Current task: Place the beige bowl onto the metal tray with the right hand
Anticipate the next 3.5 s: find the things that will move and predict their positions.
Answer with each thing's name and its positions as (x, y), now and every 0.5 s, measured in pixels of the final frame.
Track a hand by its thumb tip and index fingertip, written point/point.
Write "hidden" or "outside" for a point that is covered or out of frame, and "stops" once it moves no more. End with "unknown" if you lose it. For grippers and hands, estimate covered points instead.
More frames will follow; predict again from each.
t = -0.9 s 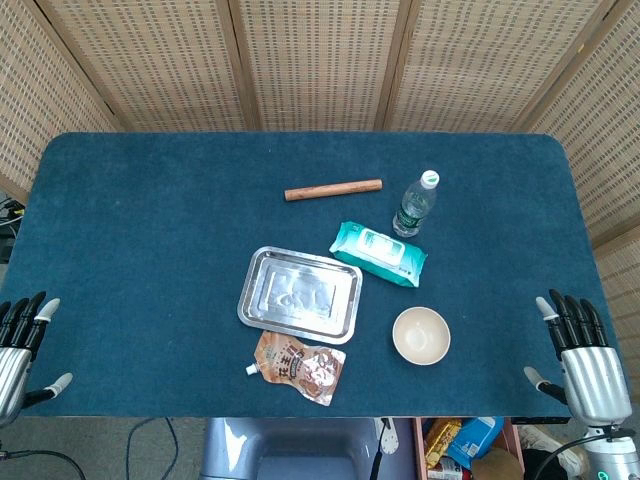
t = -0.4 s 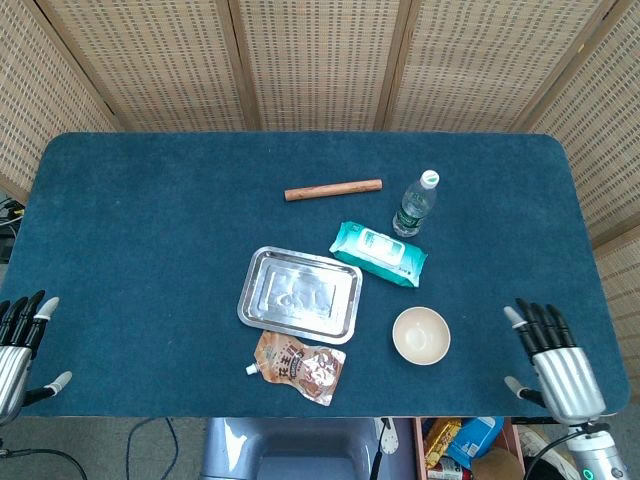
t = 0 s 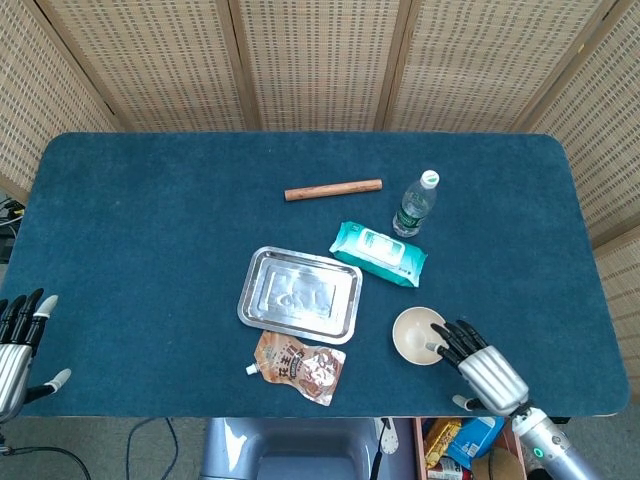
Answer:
beige bowl: (421, 336) (421, 336) (410, 335) (332, 290) (287, 285) (301, 290) stops
left robot hand: (69, 371)/(56, 296) (66, 367)/(50, 292) (67, 366)/(52, 292) (61, 360)/(44, 285) (51, 350)/(27, 277) (51, 350)/(29, 276) (57, 353)/(35, 278) (60, 355)/(39, 280)
right robot hand: (455, 398)/(428, 346) (438, 373)/(430, 347) (421, 364)/(415, 346) (346, 315)/(339, 299) (303, 307)/(292, 292) (312, 312)/(286, 281) (425, 320)/(405, 267) (493, 325)/(476, 258)

